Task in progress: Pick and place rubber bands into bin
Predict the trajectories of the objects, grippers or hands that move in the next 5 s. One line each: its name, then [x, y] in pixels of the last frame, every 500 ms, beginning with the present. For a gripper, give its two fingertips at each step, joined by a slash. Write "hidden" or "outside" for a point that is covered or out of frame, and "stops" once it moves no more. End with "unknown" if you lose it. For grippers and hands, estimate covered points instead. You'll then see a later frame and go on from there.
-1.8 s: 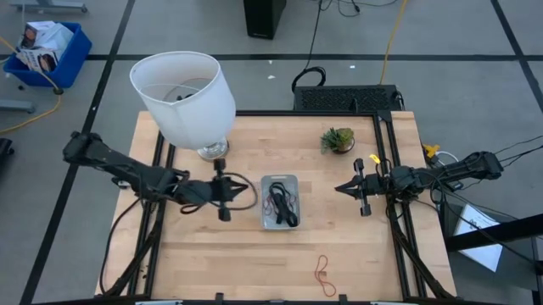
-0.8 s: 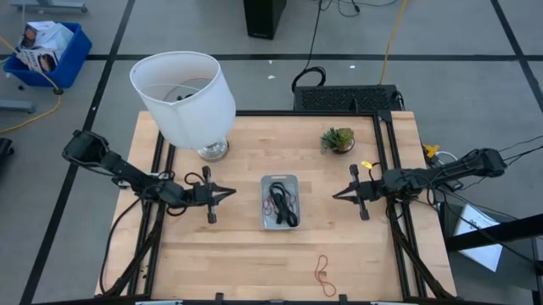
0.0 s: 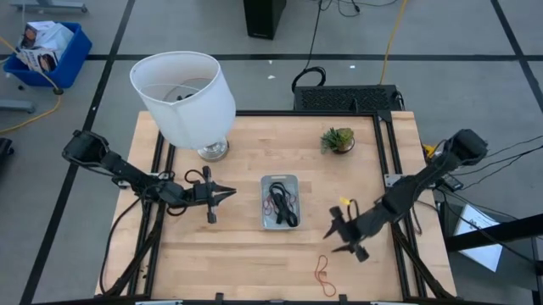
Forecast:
red rubber band: [324, 276] [324, 276] [324, 276] [324, 278] [325, 280] [324, 267] [310, 243] [295, 225] [288, 213] [282, 204] [282, 206]
robot's right gripper: [331, 251]/[324, 238] [328, 262]/[320, 250] [327, 270]/[318, 259] [326, 269]/[319, 261] [324, 265]/[324, 265] [324, 261]/[324, 261] [322, 245]/[322, 245] [293, 210]/[293, 210] [287, 196]/[287, 196] [287, 201]/[285, 193] [305, 199]/[303, 192]

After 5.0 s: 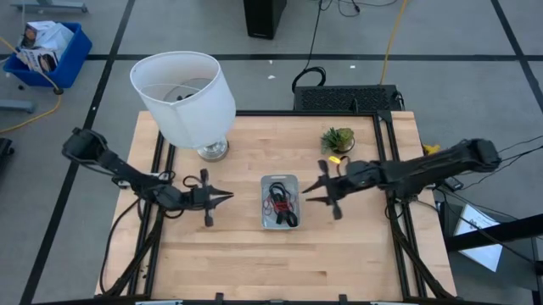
robot's left gripper: [234, 193]/[234, 195] [220, 191]/[220, 191] [228, 182]/[228, 182] [215, 177]/[215, 177] [217, 173]/[217, 173] [215, 176]/[215, 176] [216, 169]/[216, 169] [206, 166]/[206, 166] [206, 162]/[206, 162] [212, 169]/[212, 169] [215, 179]/[215, 179]
robot's right gripper: [305, 199]/[303, 192] [327, 180]/[327, 180] [328, 173]/[328, 173] [341, 169]/[341, 169] [339, 177]/[339, 177] [345, 180]/[345, 180] [342, 180]/[342, 180] [346, 179]/[346, 179] [347, 178]/[347, 178] [343, 186]/[343, 186] [342, 192]/[342, 192]

